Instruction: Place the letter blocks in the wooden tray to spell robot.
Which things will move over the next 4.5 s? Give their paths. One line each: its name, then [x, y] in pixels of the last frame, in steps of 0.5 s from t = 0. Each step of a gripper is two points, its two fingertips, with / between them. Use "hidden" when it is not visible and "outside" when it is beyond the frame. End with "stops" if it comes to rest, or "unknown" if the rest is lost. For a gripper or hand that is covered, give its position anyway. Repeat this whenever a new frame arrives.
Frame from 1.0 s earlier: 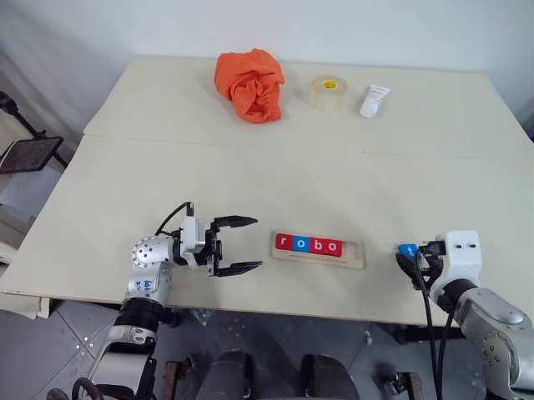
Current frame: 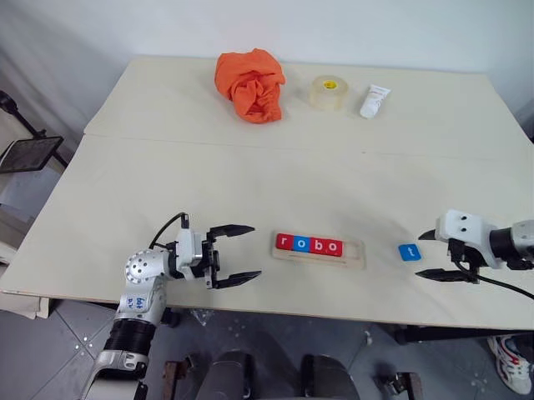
blue letter t block: [410, 252] [404, 249] [378, 234] [358, 244] [351, 244] [351, 246] [351, 246] [350, 251] stops
right gripper: [418, 238]/[415, 273] [408, 240]/[407, 262] [381, 227]/[380, 245] [361, 235]/[359, 253] [352, 235]/[352, 255] [350, 231]/[351, 263] [342, 223]/[342, 235] [342, 233]/[342, 237] [342, 234]/[342, 237] [341, 238]/[341, 241]

